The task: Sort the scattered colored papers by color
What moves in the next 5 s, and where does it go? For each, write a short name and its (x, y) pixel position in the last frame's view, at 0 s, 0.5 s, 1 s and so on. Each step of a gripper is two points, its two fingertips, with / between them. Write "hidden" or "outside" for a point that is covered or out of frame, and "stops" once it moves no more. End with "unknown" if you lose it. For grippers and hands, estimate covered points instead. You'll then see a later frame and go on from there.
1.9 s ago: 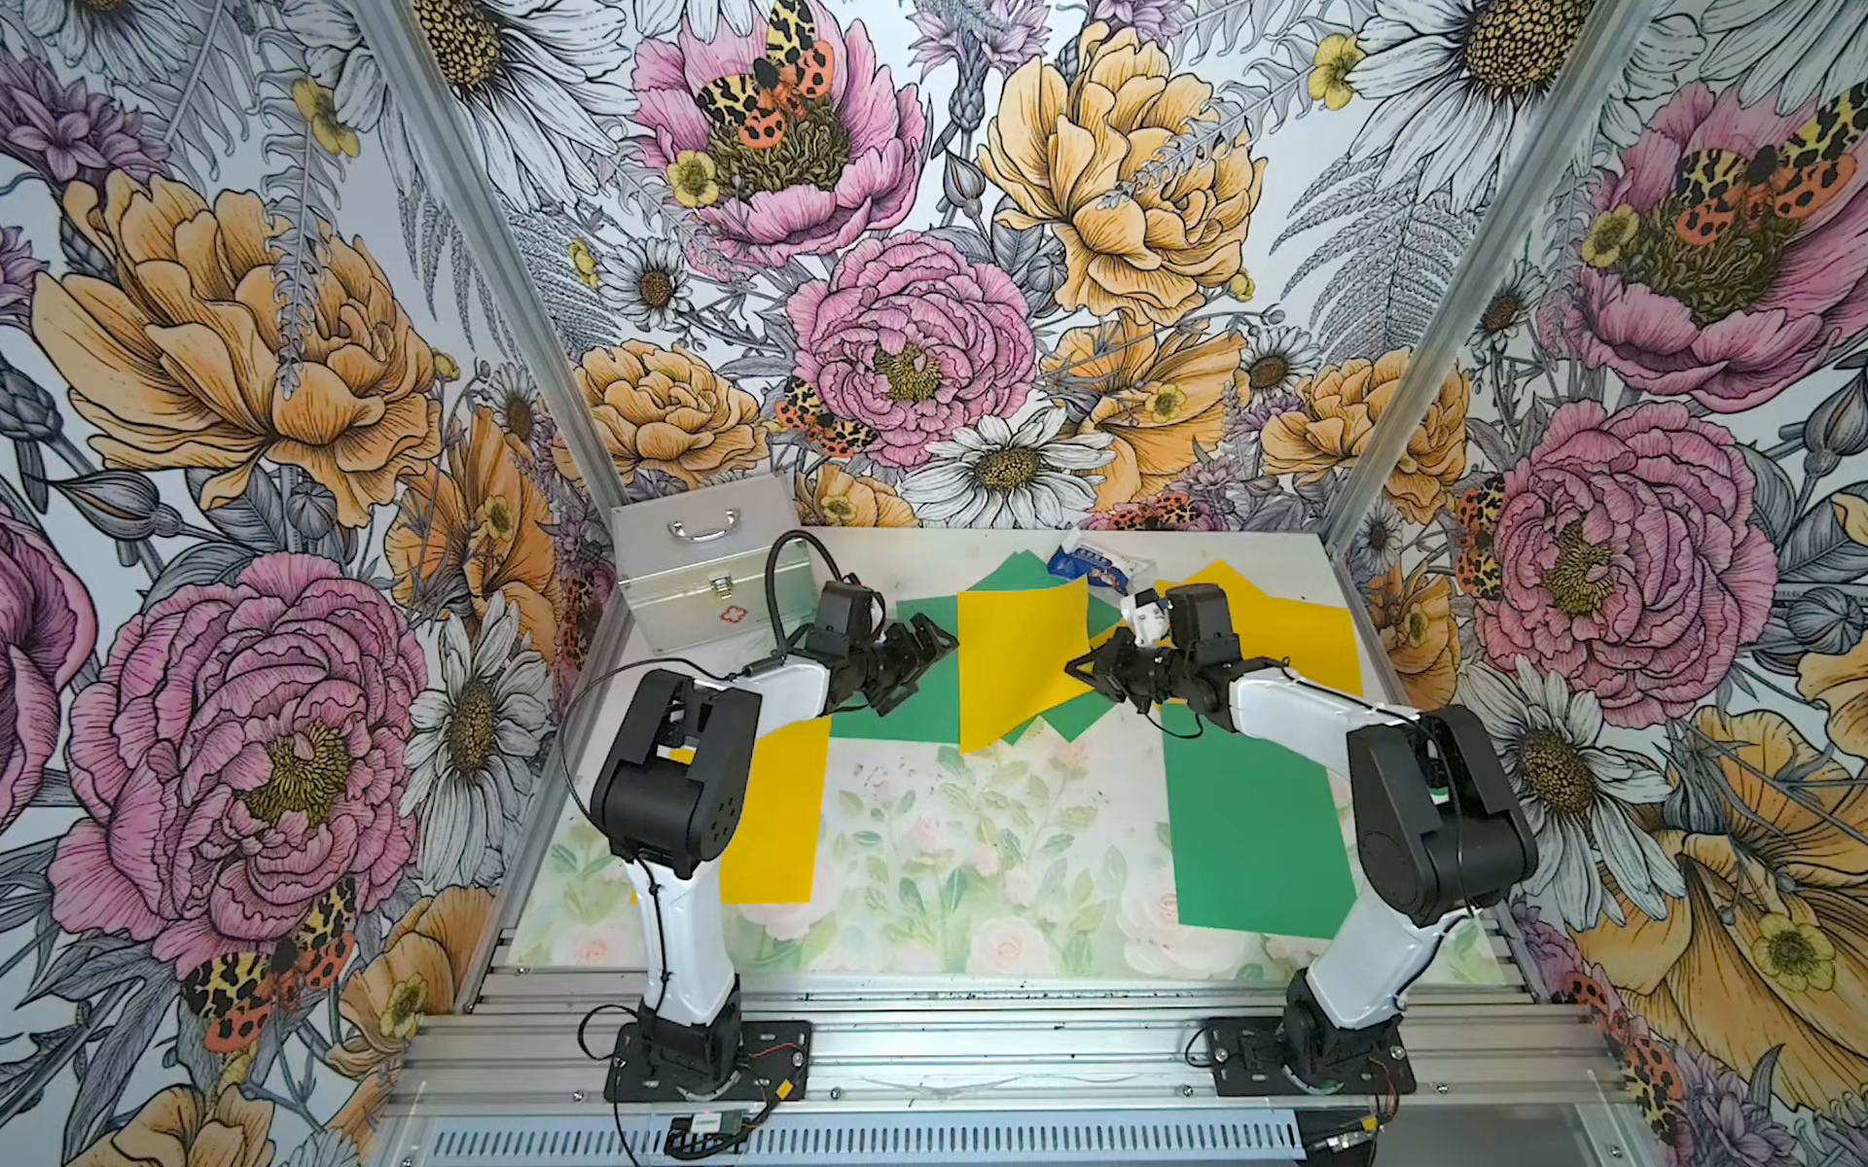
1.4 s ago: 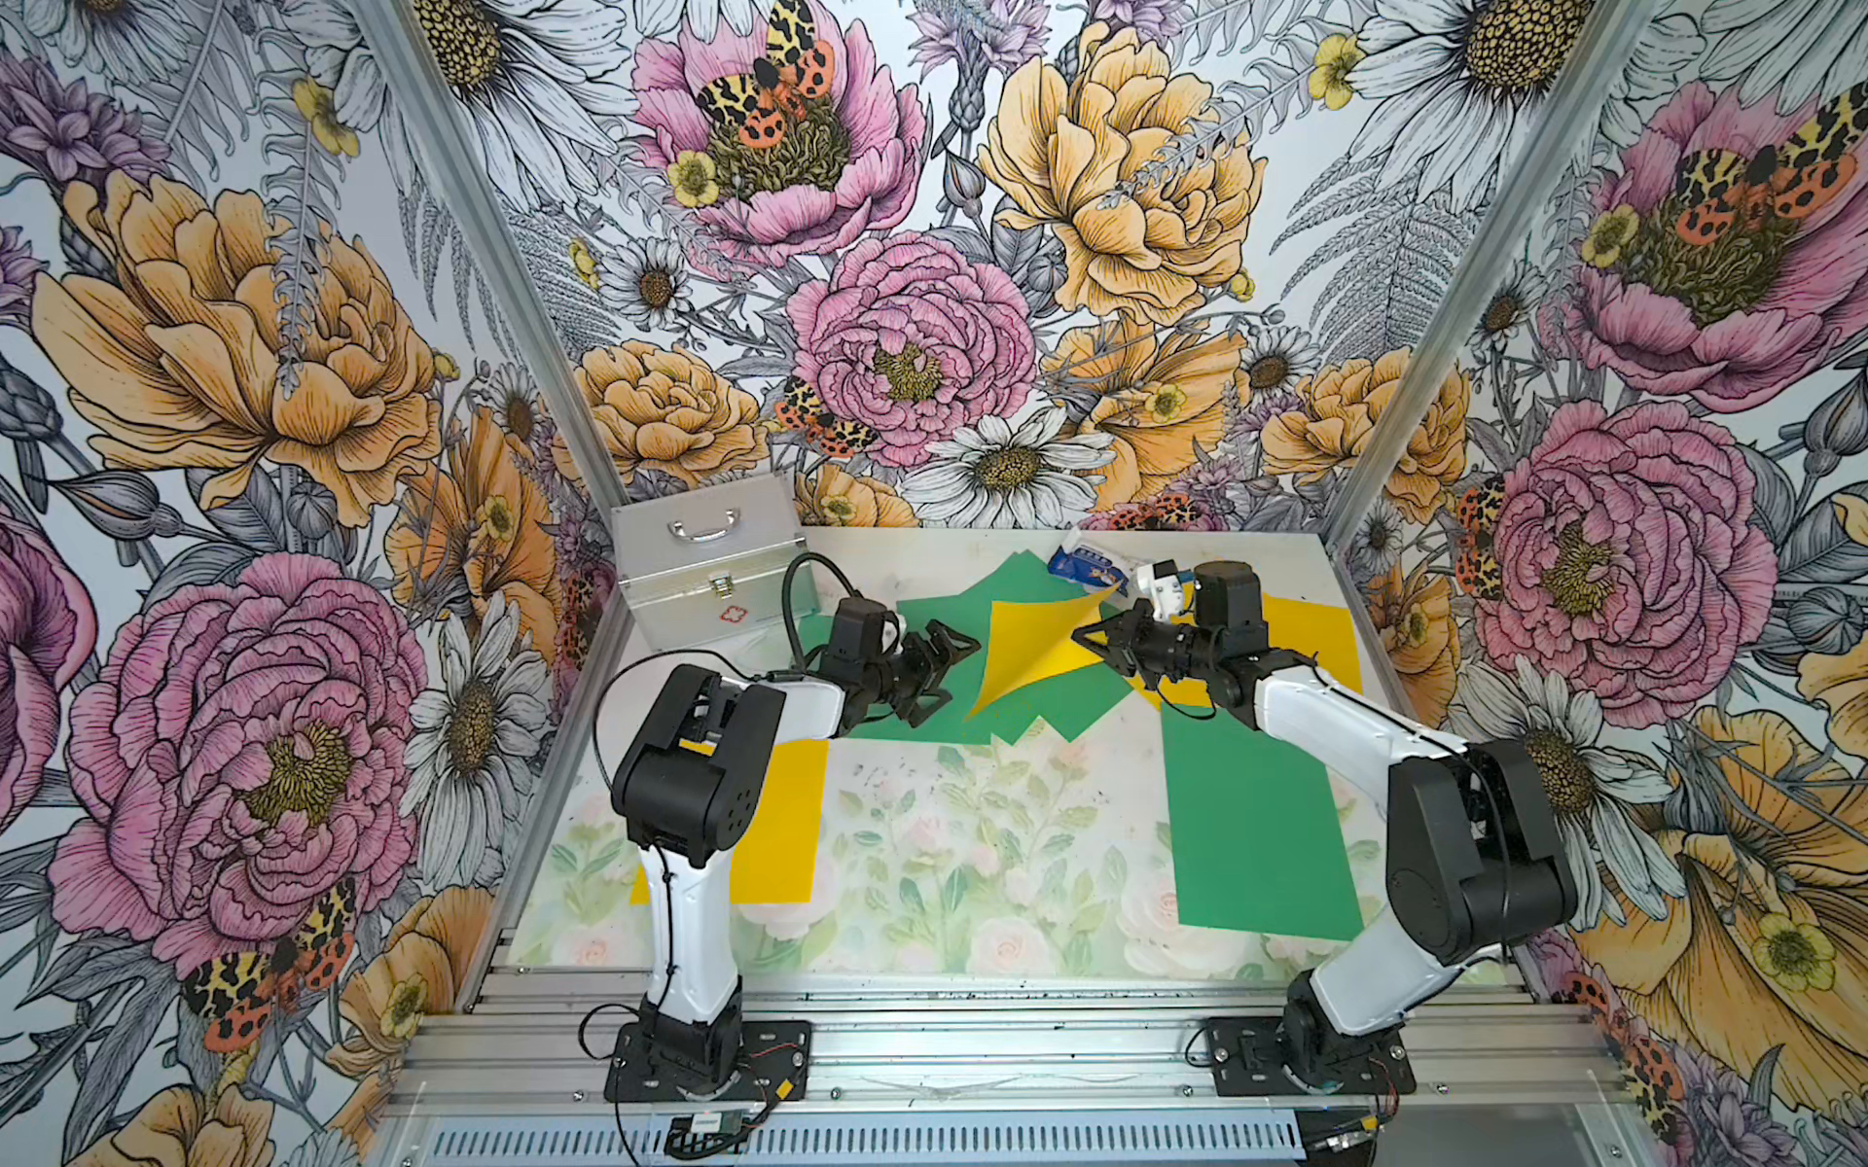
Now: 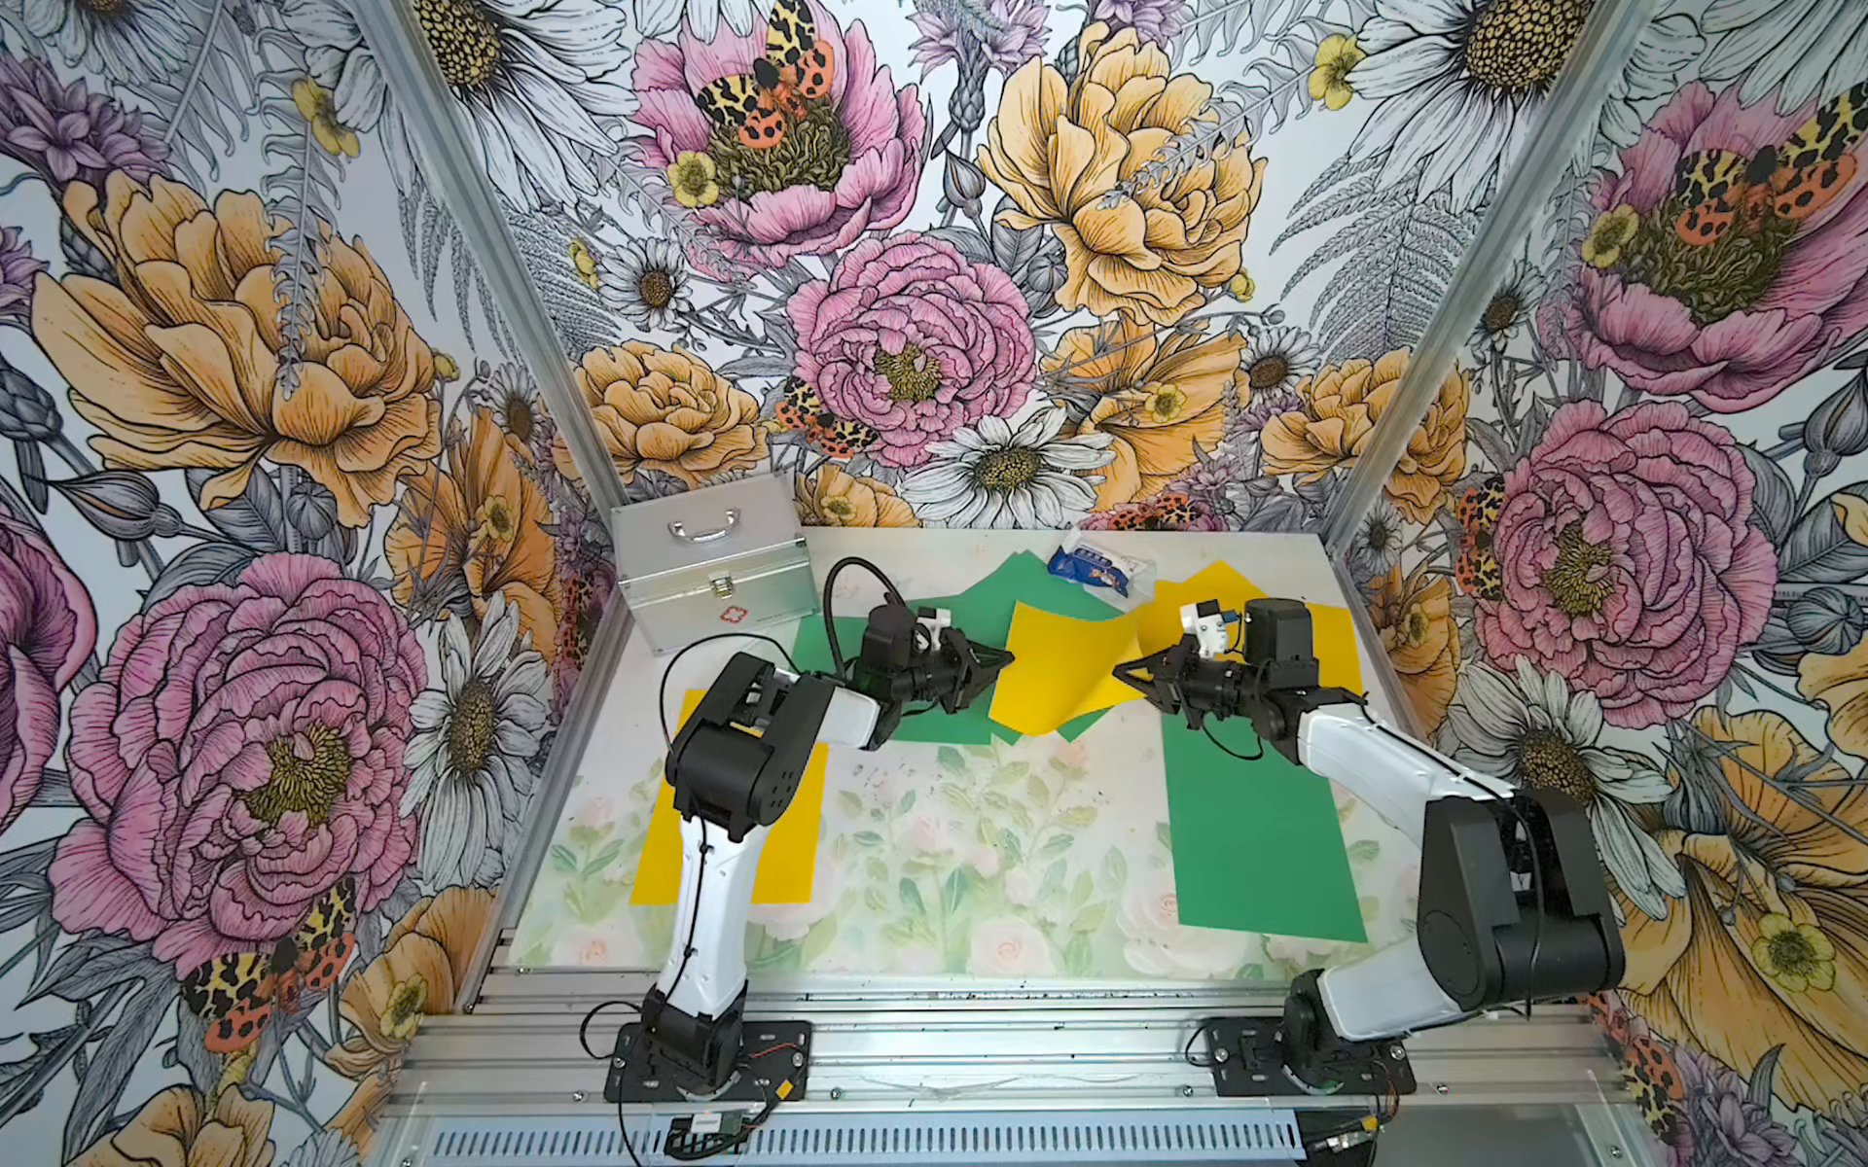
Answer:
yellow paper sheet: (1062, 665) (1054, 674) hidden (1051, 589) (1068, 548) (1059, 531) (1033, 541) (989, 570) (922, 606) (848, 658) (765, 706)
robot's left gripper: (1013, 663)/(1015, 657) (1014, 642)/(1016, 642) (984, 623)/(986, 623) (1022, 549)/(1024, 550) (1011, 552)/(1013, 553) (971, 547)/(973, 547) (937, 533)/(939, 534) (824, 555)/(912, 562) (686, 626)/(770, 594) (635, 651)/(713, 605) (597, 662)/(675, 609)
robot's right gripper: (1116, 670)/(1116, 671) (1113, 685)/(1127, 708) (1113, 694)/(1143, 725) (1069, 646)/(1091, 655) (1056, 594)/(1072, 576) (1060, 571)/(1069, 553) (1068, 569)/(1069, 568) (1056, 572)/(1056, 571) (968, 579)/(969, 578) (877, 679)/(878, 678) (773, 709)/(774, 709)

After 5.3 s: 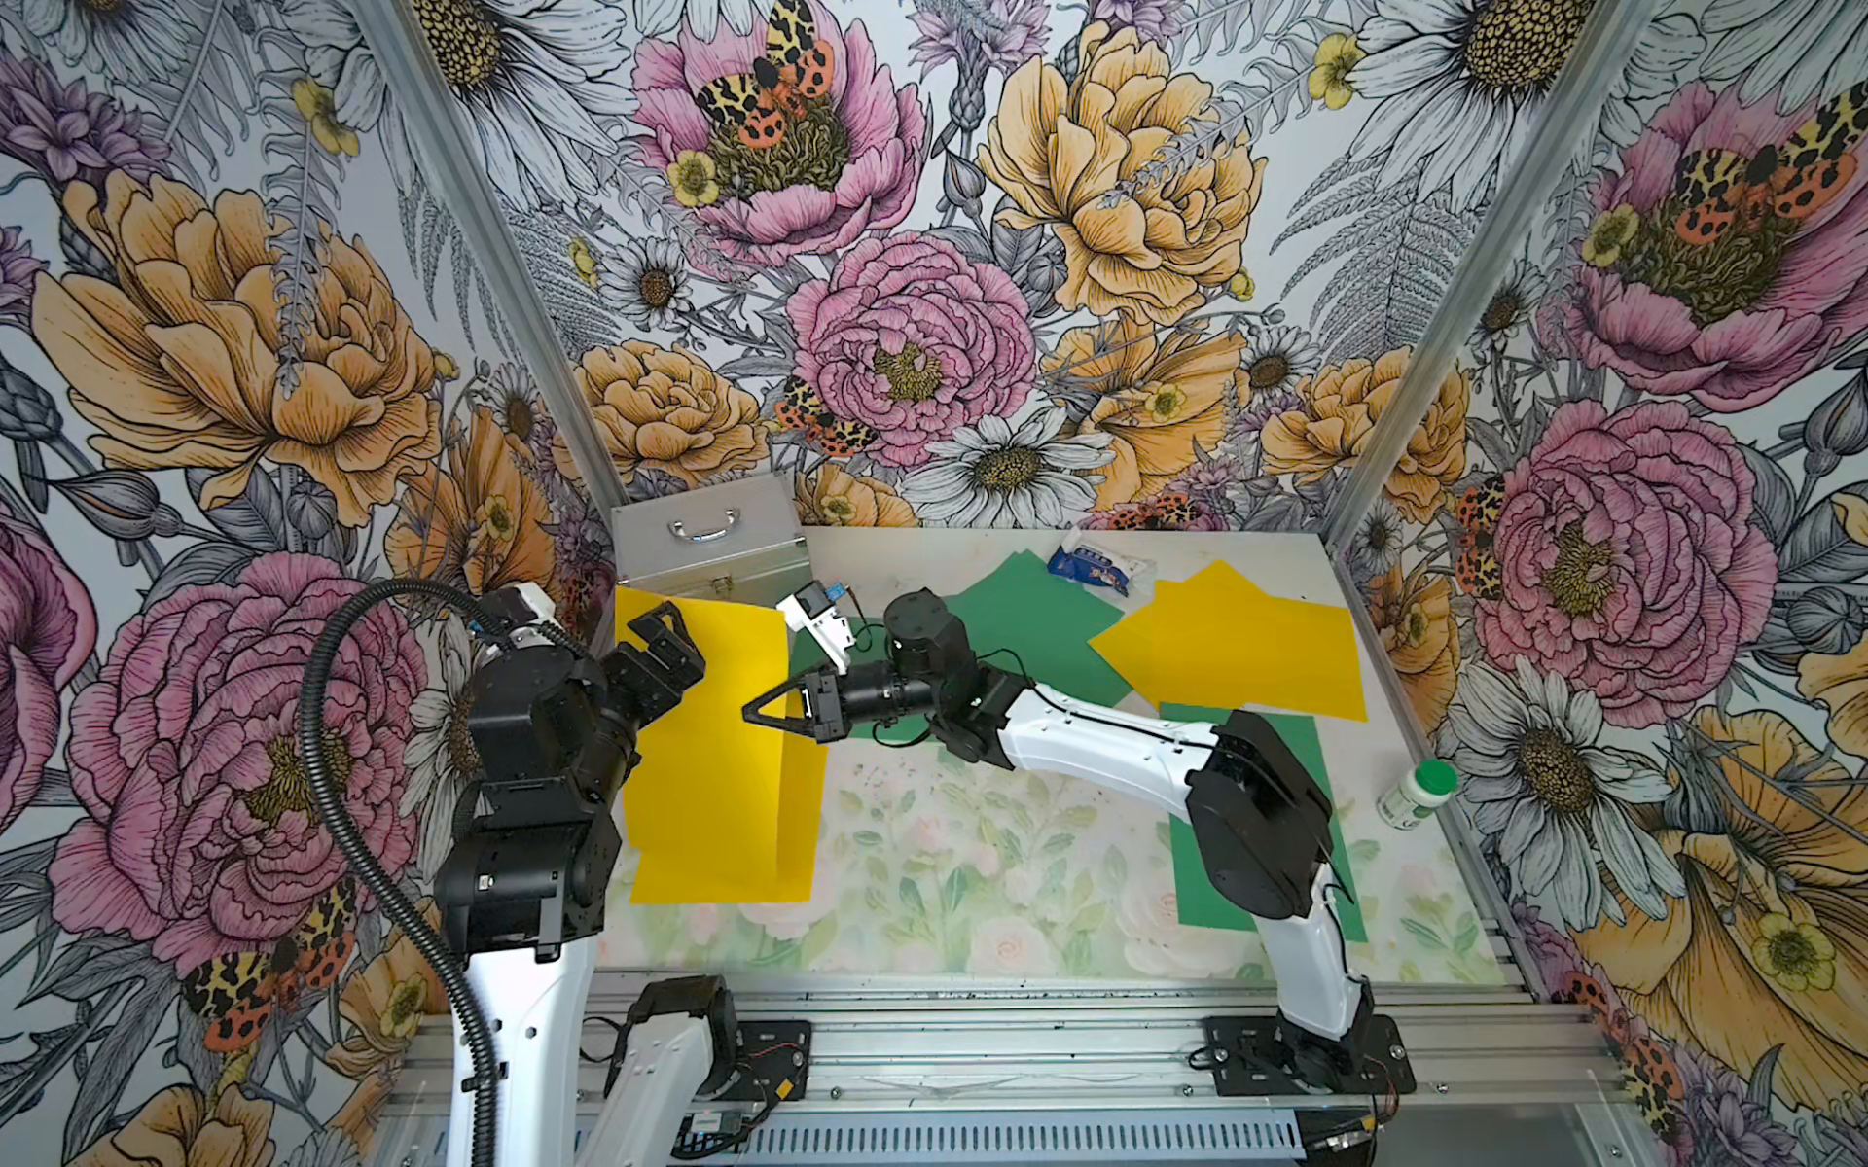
yellow paper sheet: (709, 729) (718, 776) (731, 773) (735, 780) stops
robot's left gripper: (598, 662)/(674, 609) (632, 689)/(700, 634) (692, 720)/(748, 666) (716, 738)/(770, 685) (729, 761)/(781, 708) (718, 784)/(762, 725) (719, 793)/(759, 734) (720, 801)/(759, 740) (770, 705)/(823, 659) (809, 664)/(864, 630) (799, 668)/(853, 636)
robot's right gripper: (746, 710)/(746, 710) (781, 741)/(782, 741) (792, 729)/(792, 729) (802, 742)/(803, 742) (794, 735)/(794, 736) (798, 748)/(799, 748) (790, 743)/(802, 746) (830, 729)/(864, 732) (996, 658)/(1040, 673) (1004, 648)/(1046, 664) (976, 623)/(1015, 639)

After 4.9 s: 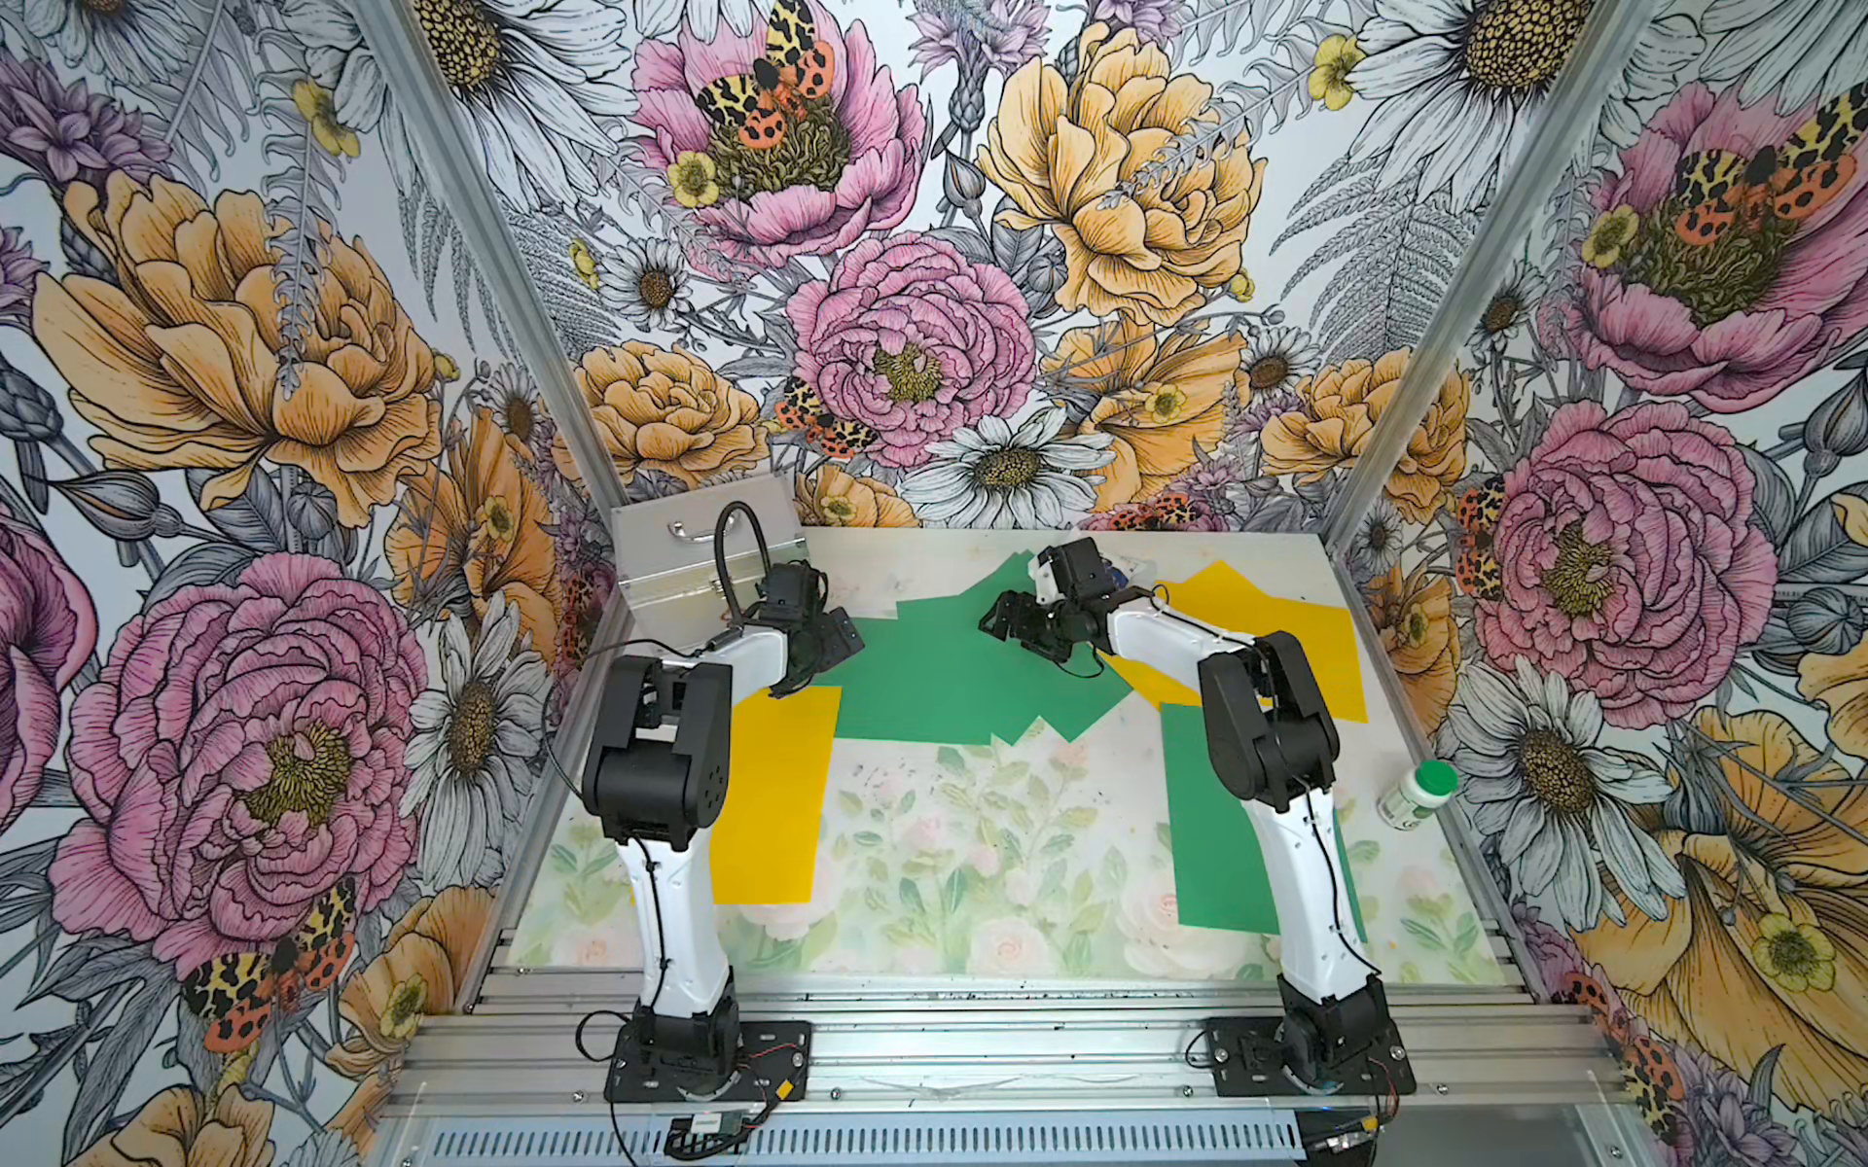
green paper sheet: (896, 677) (896, 677) (896, 677) (908, 681) (930, 691) (938, 709) (938, 722) (932, 726) (936, 724) (950, 710) (971, 674)
green paper sheet: (1007, 656) (1007, 656) (1007, 656) (1016, 659) (1040, 665) (1054, 669) (1050, 673) (1031, 680) (1021, 682) stops
robot's left gripper: (796, 671)/(851, 638) (812, 663)/(866, 632) (835, 653)/(888, 623) (871, 654)/(923, 626) (958, 652)/(1008, 628) (903, 630)/(962, 607) (818, 687)/(878, 661) (834, 674)/(892, 648) (872, 661)/(926, 635) (874, 660)/(927, 630) (906, 726)/(951, 683)
robot's right gripper: (980, 625)/(1020, 641) (963, 612)/(1000, 629) (948, 614)/(980, 633) (954, 646)/(986, 664) (1019, 666)/(1053, 687) (1024, 664)/(1061, 685) (1015, 669)/(1052, 688) (997, 682)/(1035, 699) (990, 695)/(1009, 704) (1009, 675)/(1020, 681) (1017, 635)/(1025, 641)

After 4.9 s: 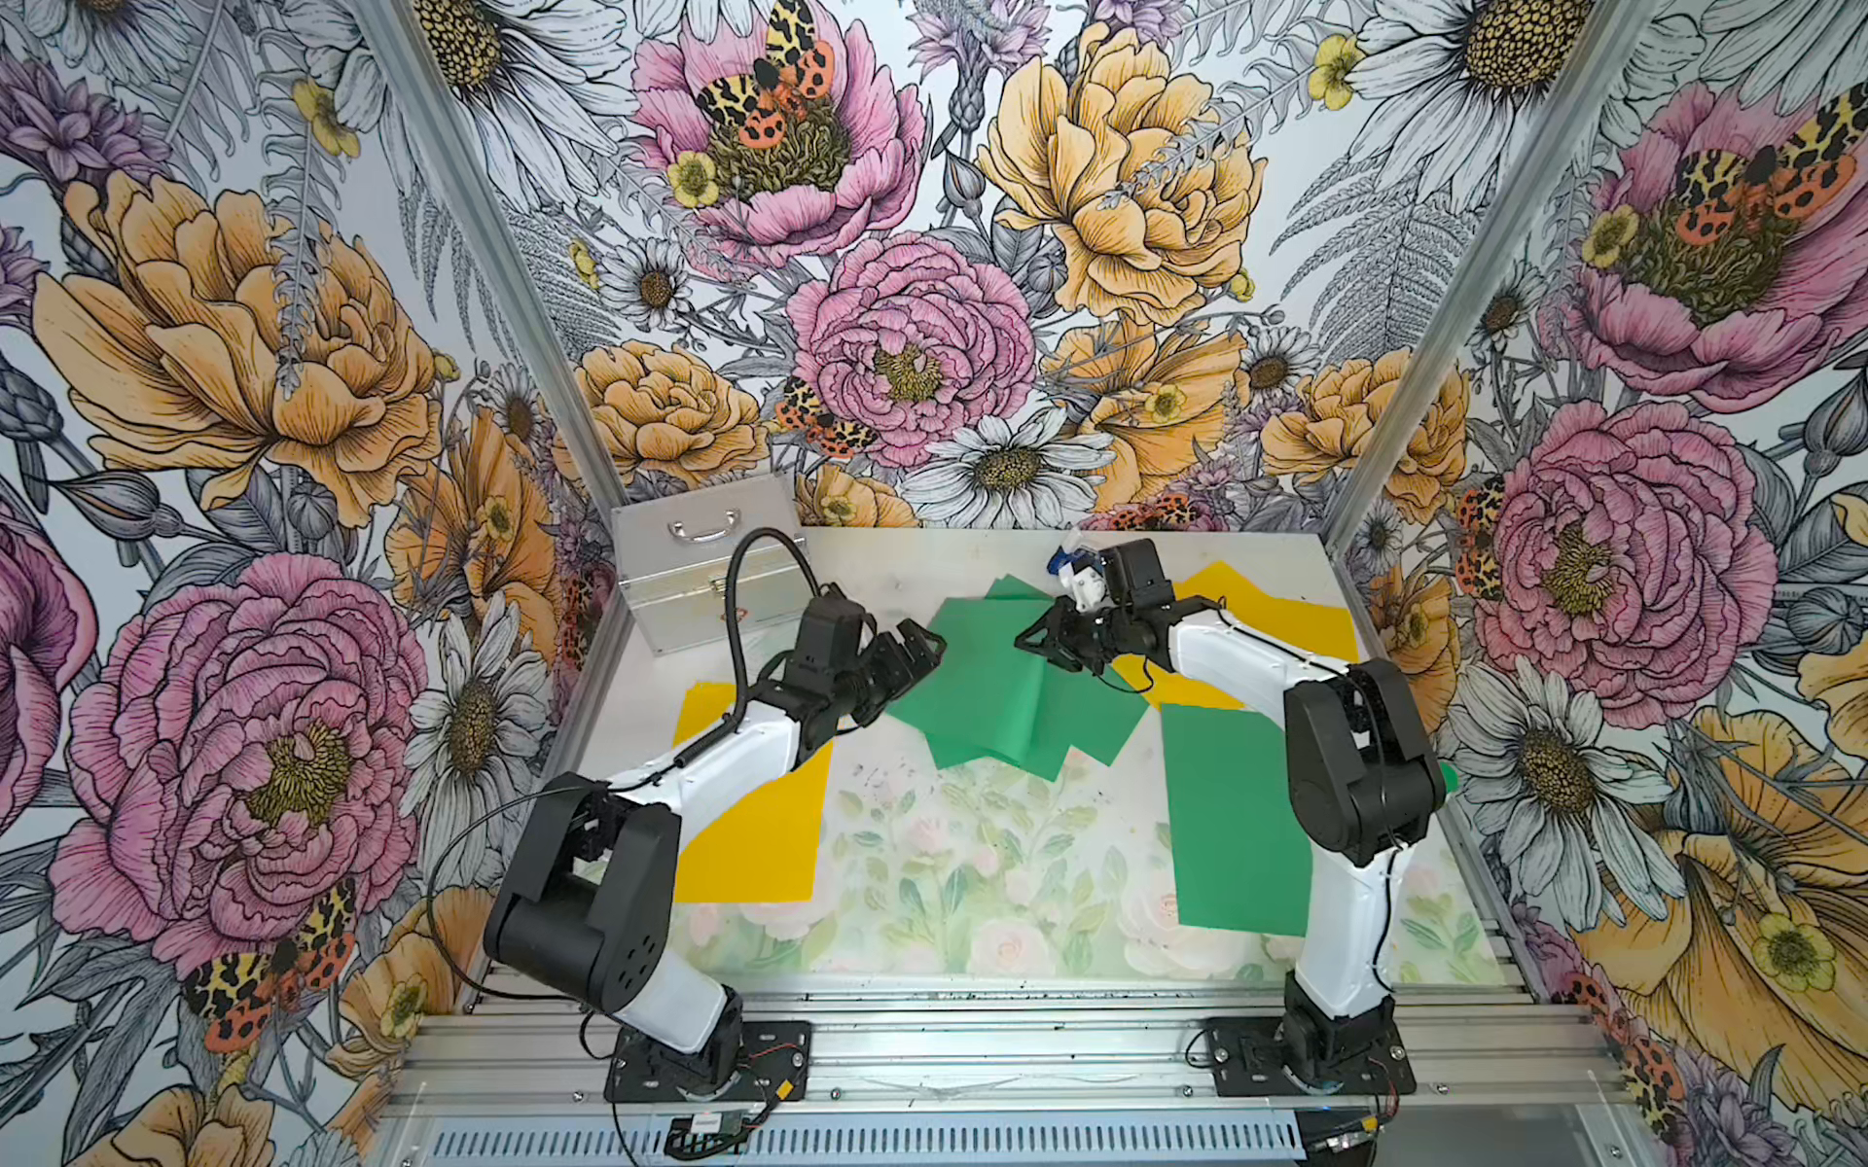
green paper sheet: (969, 677) (976, 662) (985, 655) (991, 658) (998, 668) (1013, 662) (1041, 654) (1165, 691) (1268, 786) (1264, 808) (1263, 813)
robot's left gripper: (896, 685)/(942, 644) (939, 735)/(975, 686) (963, 735)/(986, 681) (986, 720)/(990, 681) (984, 693)/(984, 685) (978, 694)/(979, 693) (988, 607)/(990, 606) (1150, 647)/(1151, 647) (1249, 747)/(1250, 747) (1221, 799)/(1222, 798) (1204, 817)/(1206, 817)
robot's right gripper: (1016, 641)/(1025, 647) (1023, 626)/(1030, 632) (1029, 623)/(1035, 629) (1036, 626)/(1042, 632) (1047, 639)/(1052, 645) (1057, 641)/(1081, 663) (1121, 637)/(1163, 660) (1261, 625)/(1262, 626) (1300, 627)/(1301, 627) (1250, 719)/(1251, 720) (1244, 733)/(1245, 734)

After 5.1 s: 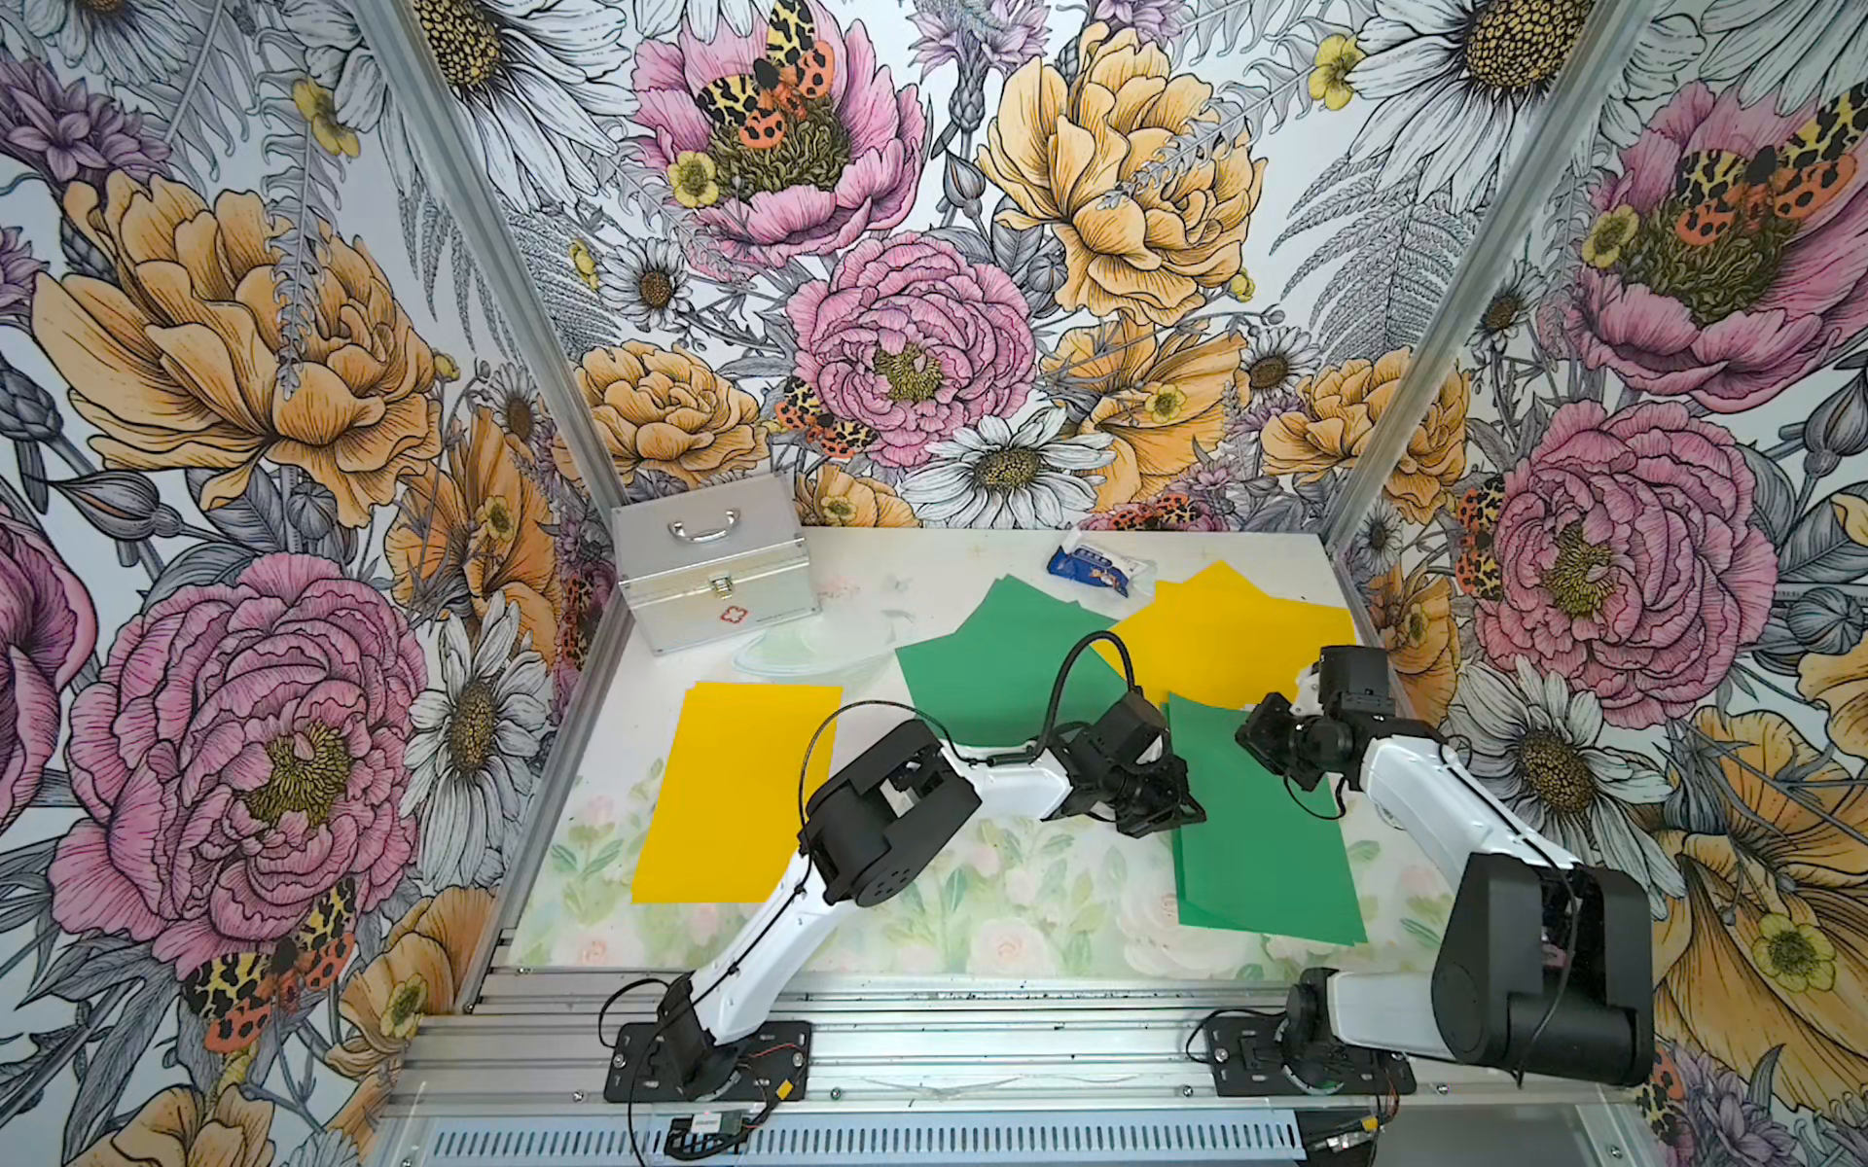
robot's left gripper: (1204, 817)/(1205, 817) (1210, 820)/(1211, 819) (1209, 827)/(1211, 826) (1158, 793)/(1224, 774) (967, 670)/(1031, 645) (907, 659)/(965, 632) (886, 646)/(938, 618) (905, 640)/(954, 611) (925, 664)/(951, 647) (927, 654)/(944, 643) (929, 643)/(941, 634)
robot's right gripper: (1240, 738)/(1241, 739) (1231, 772)/(1231, 772) (1229, 776)/(1229, 776) (1226, 771)/(1227, 771) (1211, 722)/(1222, 731) (1127, 658)/(1158, 680) (1099, 670)/(1138, 699) (1075, 663)/(1113, 692) (1068, 659)/(1104, 688) (1069, 661)/(1105, 689) (1068, 677)/(1098, 713)

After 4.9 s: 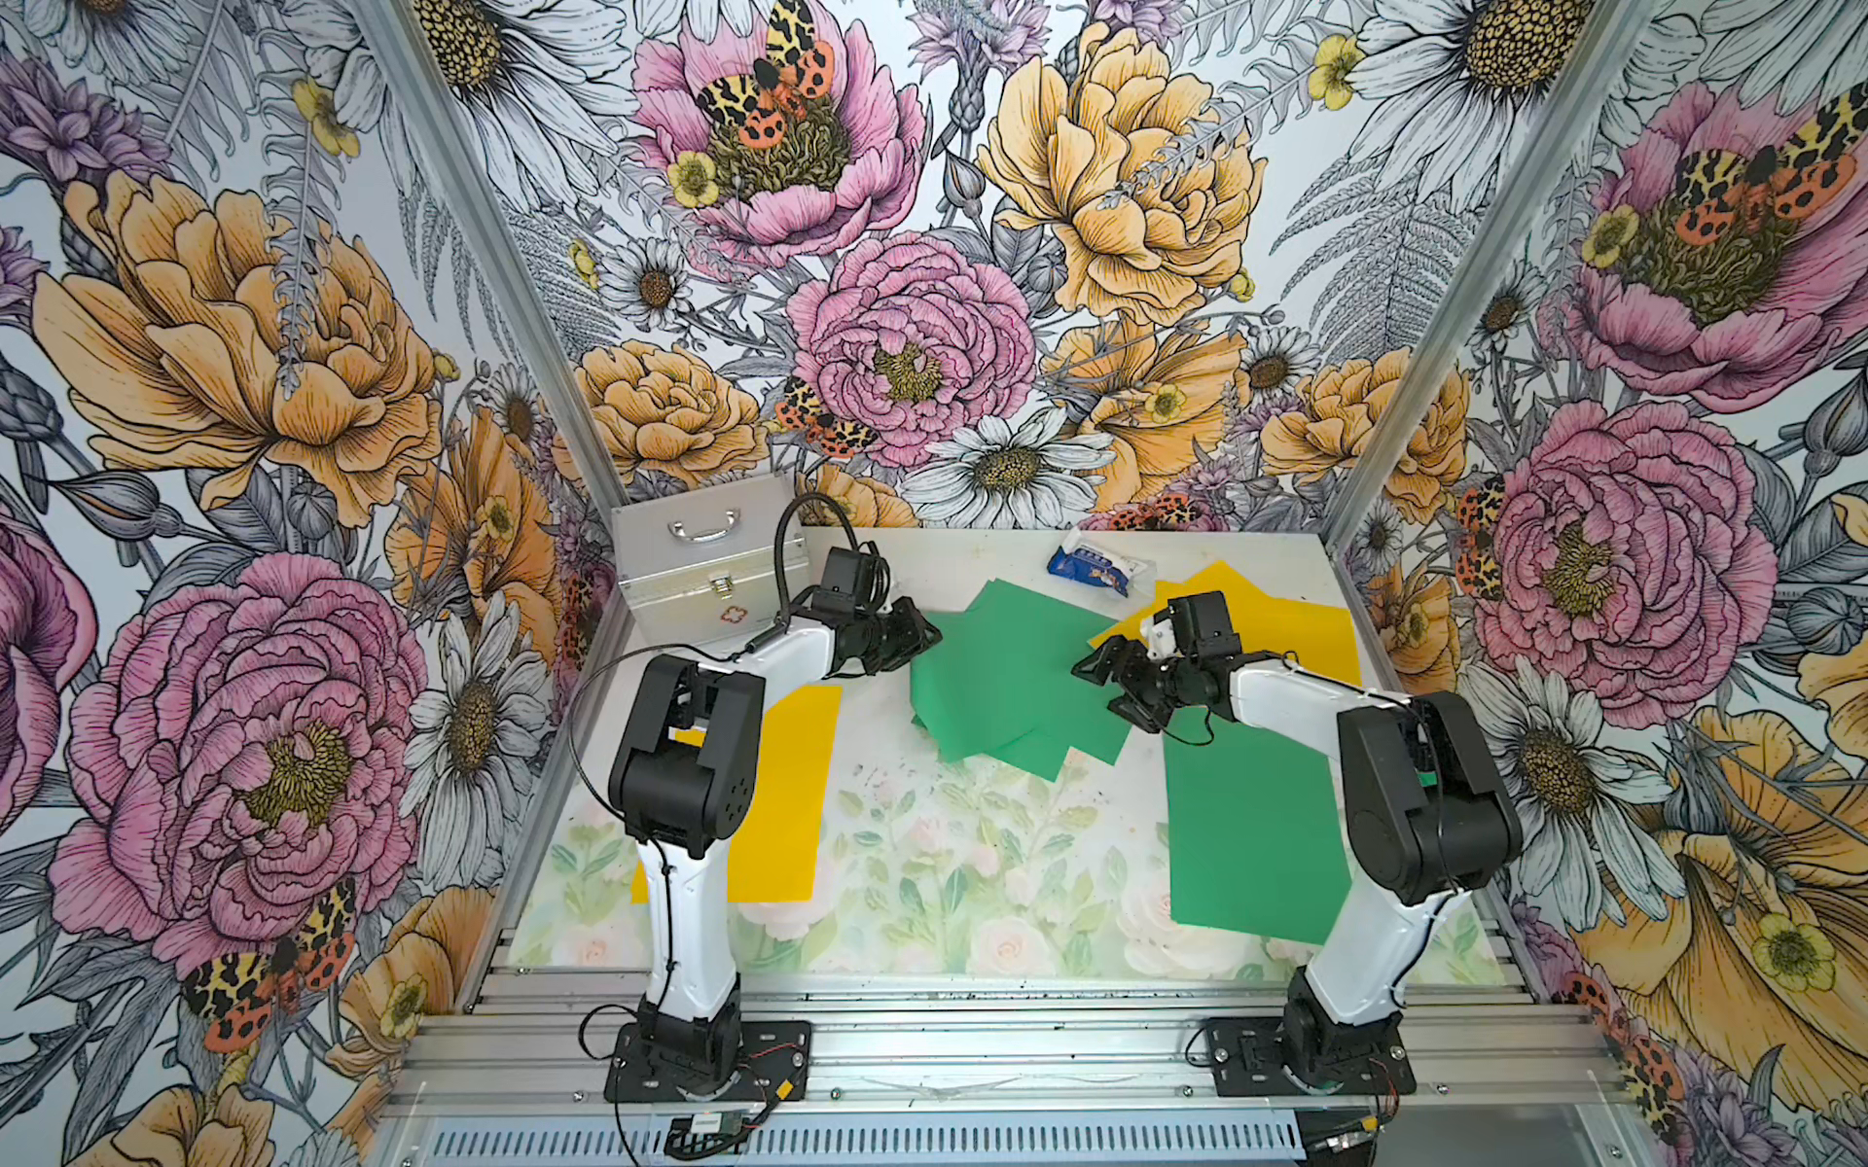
robot's left gripper: (928, 644)/(941, 636) (941, 631)/(952, 622) (951, 604)/(961, 596) (946, 607)/(956, 599) (947, 607)/(956, 599) (949, 610)/(958, 603) (949, 608)/(957, 602) (948, 597)/(956, 590) (940, 612)/(950, 604) (871, 642)/(921, 608) (880, 665)/(929, 634)
robot's right gripper: (1073, 671)/(1107, 705) (1029, 689)/(1049, 729) (1025, 689)/(1033, 730) (1028, 672)/(1027, 702) (1017, 680)/(1013, 712) (1015, 665)/(1010, 692) (1003, 689)/(1001, 702) (996, 684)/(995, 699) (1001, 684)/(1001, 685) (1038, 640)/(1038, 641) (1077, 629)/(1078, 629)

